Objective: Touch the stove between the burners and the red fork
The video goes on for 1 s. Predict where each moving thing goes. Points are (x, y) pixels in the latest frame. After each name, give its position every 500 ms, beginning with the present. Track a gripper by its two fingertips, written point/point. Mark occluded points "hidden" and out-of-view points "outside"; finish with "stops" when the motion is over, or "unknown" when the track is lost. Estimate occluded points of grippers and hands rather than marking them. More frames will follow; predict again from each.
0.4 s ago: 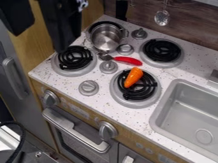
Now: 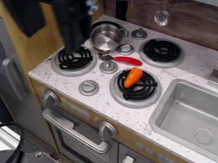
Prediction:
black robot gripper: (31, 35)/(71, 52) (71, 39)/(104, 51) (97, 57)/(120, 66)

